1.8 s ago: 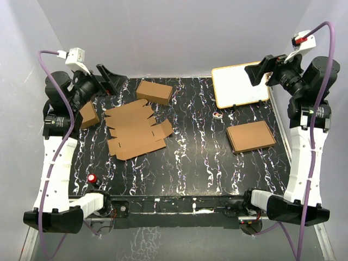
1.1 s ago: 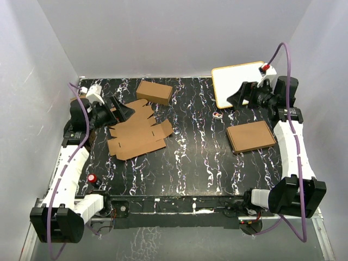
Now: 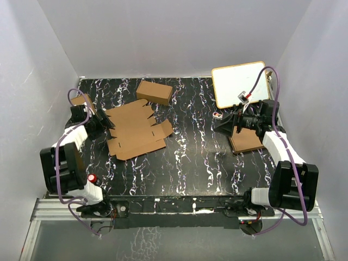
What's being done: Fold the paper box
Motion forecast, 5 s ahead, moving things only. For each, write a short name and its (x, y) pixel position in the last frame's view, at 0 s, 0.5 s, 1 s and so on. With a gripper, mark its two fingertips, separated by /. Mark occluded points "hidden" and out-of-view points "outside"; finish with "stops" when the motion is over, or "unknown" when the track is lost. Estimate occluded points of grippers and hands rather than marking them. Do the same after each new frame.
unfolded brown cardboard box blank: (136, 130) (136, 130) (138, 132) (145, 134) (156, 131) (161, 131) (162, 128) (166, 129) (169, 130) (171, 130) (172, 130)
robot's left gripper: (102, 134)/(114, 125) (104, 125)/(111, 119) (110, 120)/(111, 120) (117, 120)/(117, 119) (131, 116)/(131, 116) (136, 118)/(137, 118) (137, 117)/(137, 117) (142, 118)/(143, 118) (148, 120)/(148, 120) stops
robot's right gripper: (214, 128)/(220, 121) (214, 128)/(220, 120) (214, 129)/(220, 121) (214, 132)/(217, 124) (212, 135)/(216, 128) (206, 138)/(211, 132) (199, 144)/(204, 138) (198, 141)/(203, 135) (199, 139)/(201, 136) (199, 141)/(200, 137) (199, 141)/(199, 141)

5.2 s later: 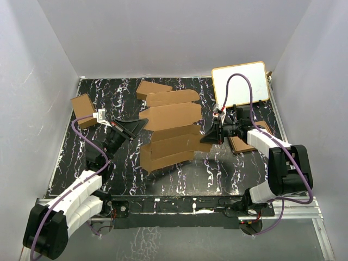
unfolded brown cardboard box blank: (172, 129) (175, 125) (180, 118) (182, 118) (180, 122) (176, 131) (176, 131) (176, 131) (176, 132) (173, 136) (174, 136)
robot's left gripper: (147, 118)/(147, 118) (141, 114)/(151, 116) (136, 93)/(153, 101) (150, 92)/(161, 110) (164, 83)/(169, 102) (163, 93)/(165, 107) (158, 108)/(158, 115) (158, 115)/(158, 118) (157, 117)/(157, 118) (154, 126)/(154, 127) (154, 128)/(155, 129)
robot's right gripper: (200, 140)/(200, 140) (206, 136)/(206, 135) (209, 137)/(209, 136) (209, 138)/(209, 137) (209, 142)/(209, 141) (209, 143)/(209, 142) (209, 142)/(209, 142) (209, 143)/(209, 142) (208, 143)/(208, 139) (208, 141)/(211, 131) (211, 124)/(213, 121)

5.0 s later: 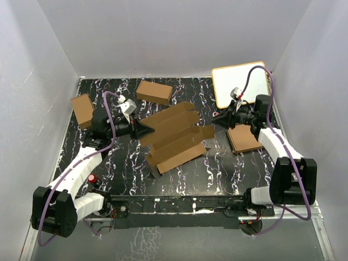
unfolded brown cardboard box blank: (174, 136) (178, 139) (179, 141) (180, 142) (181, 144) (182, 145) (179, 142) (170, 128) (167, 122) (170, 127) (171, 128)
robot's left gripper: (155, 129)/(155, 130) (157, 131)/(157, 132) (157, 132)/(158, 132) (158, 133)/(158, 133) (159, 135)/(159, 135) (159, 135)/(159, 135) (158, 133)/(158, 134) (148, 122)/(148, 123) stops
robot's right gripper: (211, 121)/(213, 118) (207, 127)/(208, 124) (201, 132)/(201, 129) (198, 139)/(198, 133) (196, 141)/(195, 136) (195, 141)/(195, 141) (205, 139)/(205, 129) (225, 124)/(230, 118) (217, 127)/(220, 125) (213, 131)/(216, 129) (208, 135)/(209, 133)

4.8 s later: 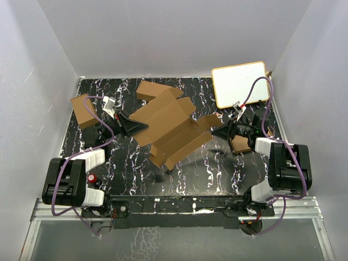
unfolded brown cardboard box blank: (170, 128) (172, 129) (172, 126) (170, 120) (167, 120) (168, 119) (168, 120) (169, 122) stops
robot's left gripper: (148, 124)/(148, 124) (148, 124)/(148, 125) (147, 124)/(147, 124) (143, 118)/(143, 119) (139, 121)/(139, 122) (141, 119)/(141, 120) (141, 120)/(141, 121) (141, 121)/(141, 122) (141, 120)/(141, 121) (141, 117)/(141, 118) (141, 115)/(142, 116)
robot's right gripper: (211, 132)/(213, 130) (206, 138)/(207, 135) (207, 138)/(208, 134) (212, 129)/(213, 124) (227, 114)/(229, 109) (220, 118)/(221, 111) (220, 122)/(220, 114) (220, 121)/(220, 115) (214, 128)/(214, 120) stops

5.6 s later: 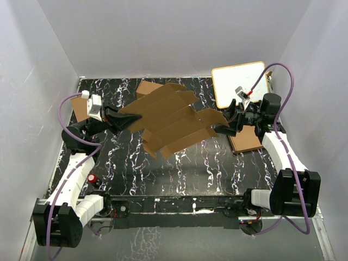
unfolded brown cardboard box blank: (170, 120) (169, 117) (167, 115) (168, 115) (168, 117) (166, 123) (163, 115) (172, 110) (185, 108) (193, 103) (195, 107)
robot's left gripper: (141, 114)/(141, 114) (141, 112)/(141, 113) (141, 111)/(141, 112) (141, 111)/(141, 111) (141, 111)/(141, 112) (141, 118)/(141, 119) (138, 117)/(138, 117) (150, 113)/(150, 113) (171, 114)/(171, 114) (183, 114)/(183, 114) (184, 114)/(184, 114)
robot's right gripper: (213, 129)/(213, 122) (210, 131)/(209, 124) (207, 132)/(206, 126) (204, 131)/(204, 130) (206, 132)/(205, 127) (218, 133)/(223, 117) (215, 144)/(220, 132) (213, 137)/(215, 128) (199, 117)/(200, 116) (199, 114)/(200, 113) (200, 118)/(200, 116)

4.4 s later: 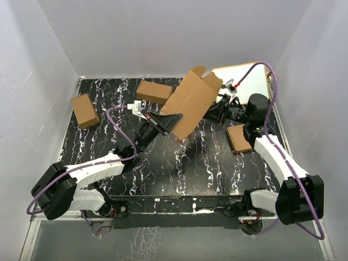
unfolded brown cardboard box blank: (192, 103) (194, 105) (196, 112) (191, 104) (195, 106) (196, 105) (197, 103) (188, 97) (177, 91) (179, 92) (184, 94)
robot's left gripper: (182, 114)/(182, 114) (182, 112)/(182, 112) (181, 117)/(181, 116) (179, 112)/(179, 112) (182, 113)/(183, 113) (187, 114)/(187, 114) (189, 113)/(189, 113) (187, 112)/(187, 112) (159, 98)/(160, 98) (161, 99)/(161, 99) (165, 101)/(165, 101)
robot's right gripper: (199, 114)/(200, 113) (200, 118)/(200, 116) (203, 123)/(203, 117) (202, 117)/(204, 114) (202, 106)/(208, 111) (201, 106)/(205, 110) (202, 108)/(203, 109) (201, 109)/(203, 112) (208, 129)/(214, 119) (212, 124)/(217, 120) (210, 119)/(211, 118)

